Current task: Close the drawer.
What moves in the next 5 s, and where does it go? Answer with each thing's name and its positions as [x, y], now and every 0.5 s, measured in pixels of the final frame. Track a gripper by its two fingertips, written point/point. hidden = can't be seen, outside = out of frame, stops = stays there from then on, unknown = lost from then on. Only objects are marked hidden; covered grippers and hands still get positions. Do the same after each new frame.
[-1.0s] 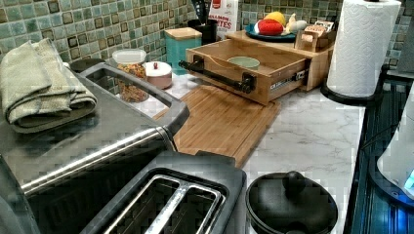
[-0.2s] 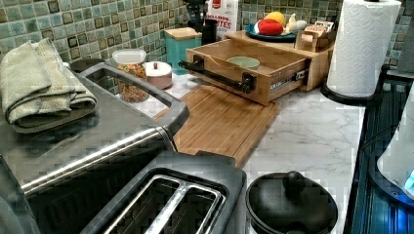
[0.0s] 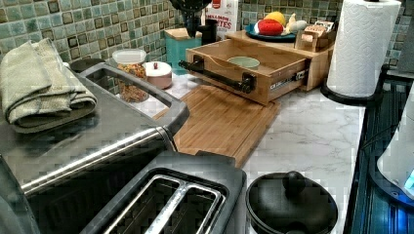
wooden drawer with black handle: [245, 69] [245, 69] [245, 69] [245, 69] [245, 69] [248, 68] [253, 67] [262, 63] [272, 60] [277, 58] [277, 58]
black robot gripper: [191, 37]/[193, 36] [191, 58]/[193, 57] [186, 79]/[188, 78] [189, 84]/[191, 83] [191, 87]/[193, 86] [197, 83]/[200, 82] [210, 78]/[212, 78] [224, 72]/[226, 72] [239, 67]/[241, 66] [246, 64]/[249, 63] [246, 64]/[249, 63]

